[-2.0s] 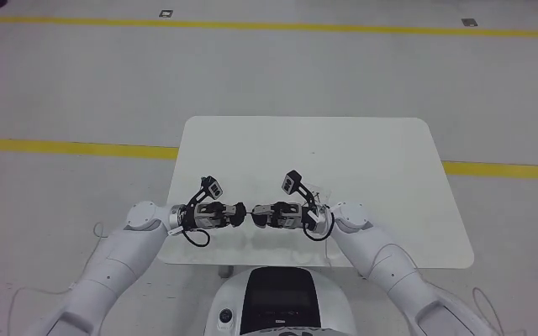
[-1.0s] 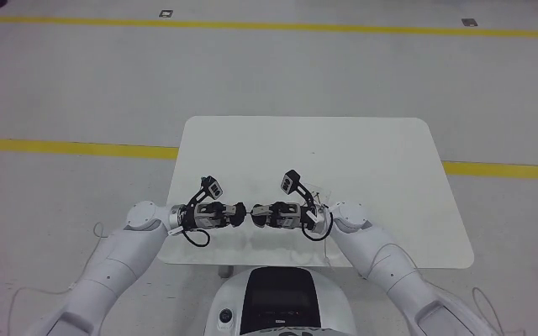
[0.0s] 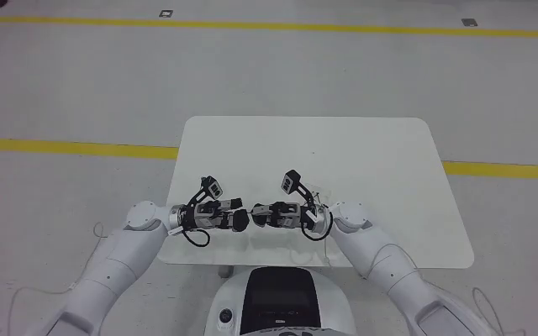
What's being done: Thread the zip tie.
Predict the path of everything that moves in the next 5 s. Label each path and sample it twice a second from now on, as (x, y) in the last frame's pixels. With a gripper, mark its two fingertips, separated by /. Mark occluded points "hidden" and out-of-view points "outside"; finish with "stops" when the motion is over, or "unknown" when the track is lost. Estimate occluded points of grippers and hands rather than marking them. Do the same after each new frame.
robot's left gripper: (248, 220)/(240, 202) (246, 224)/(233, 197) (248, 219)/(240, 203) (248, 216)/(243, 206) (247, 214)/(244, 208) stops

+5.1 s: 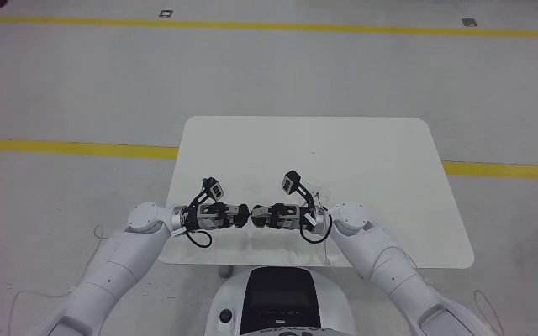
black zip tie: (246, 215) (246, 215) (244, 214) (241, 208) (238, 199) (237, 198) (241, 198) (237, 192) stops
robot's left gripper: (249, 213)/(248, 210) (249, 212)/(249, 212) (248, 212)/(248, 211) (244, 210)/(244, 209) (243, 196)/(243, 196) (241, 196)/(241, 196) (245, 196)/(245, 196) (240, 189)/(240, 188) stops
robot's right gripper: (251, 213)/(250, 214) (250, 214)/(250, 214) (250, 213)/(250, 213) (273, 191)/(264, 216) (275, 190)/(265, 218) (275, 190)/(265, 218) (275, 190)/(265, 218) (275, 190)/(265, 218) (286, 183)/(288, 202) (280, 205)/(308, 210) (287, 192)/(323, 194)

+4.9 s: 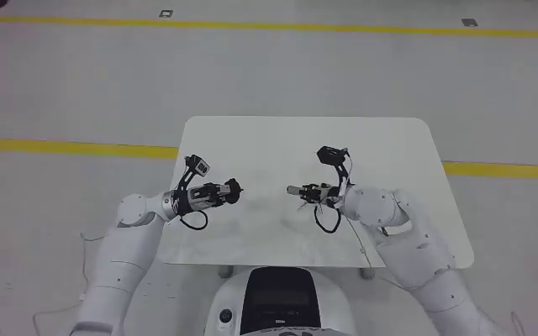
robot's right gripper: (285, 190)/(321, 194) (287, 194)/(326, 192) (284, 199)/(325, 192) (283, 202)/(324, 193) (286, 204)/(326, 195) (288, 203)/(328, 194) (302, 202)/(314, 199) (308, 202)/(314, 201) stops

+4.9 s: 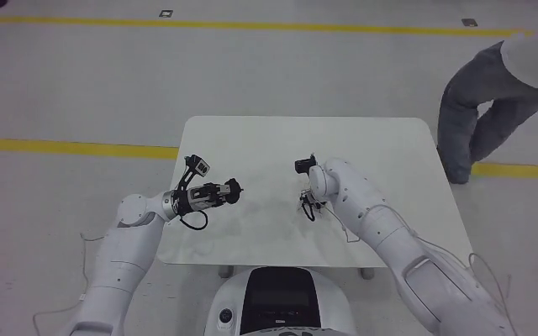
black zip tie: (236, 191) (236, 191) (236, 191) (236, 191) (236, 191) (236, 191) (236, 191) (236, 191) (239, 191) (250, 189) (261, 187)
black zip tie: hidden hidden (306, 194) (304, 193) (300, 189) (289, 181) (283, 173) (282, 171) (282, 171) (282, 171) (287, 169)
robot's left gripper: (240, 187)/(240, 187) (240, 187)/(240, 187) (240, 187)/(240, 187) (240, 187)/(240, 187) (240, 187)/(240, 187) (240, 187)/(240, 187) (240, 187)/(240, 187) (240, 187)/(240, 187) (242, 187)/(241, 187) (260, 186)/(260, 186) (263, 185)/(263, 184)
robot's right gripper: (308, 204)/(315, 203) (311, 201)/(312, 201) (308, 198)/(309, 198) (304, 195)/(304, 195) (296, 184)/(296, 184) (283, 176)/(283, 176) (284, 169)/(284, 169) (280, 169)/(281, 169) (280, 169)/(281, 169) (280, 169)/(281, 169) (285, 166)/(285, 166)

